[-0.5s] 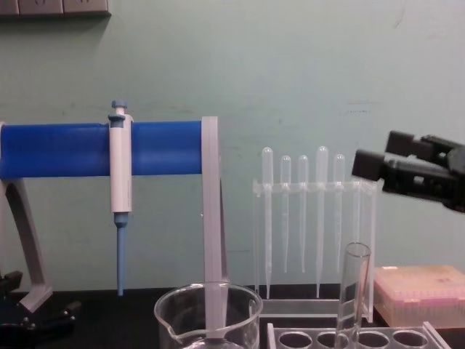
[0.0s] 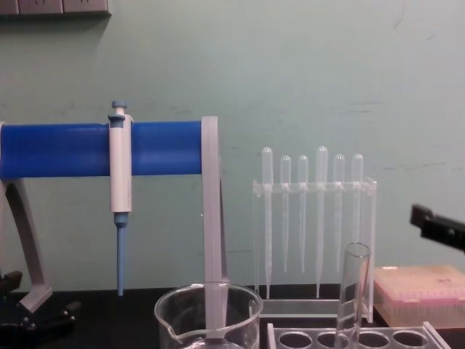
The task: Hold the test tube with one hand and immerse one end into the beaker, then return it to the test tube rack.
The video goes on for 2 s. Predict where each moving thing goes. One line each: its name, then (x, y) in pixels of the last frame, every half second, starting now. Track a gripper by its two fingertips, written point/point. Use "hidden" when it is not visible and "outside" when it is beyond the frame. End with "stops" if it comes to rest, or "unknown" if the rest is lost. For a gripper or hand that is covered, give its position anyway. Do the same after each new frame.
robot's right gripper: (414, 213)/outside (430, 261)/outside stops

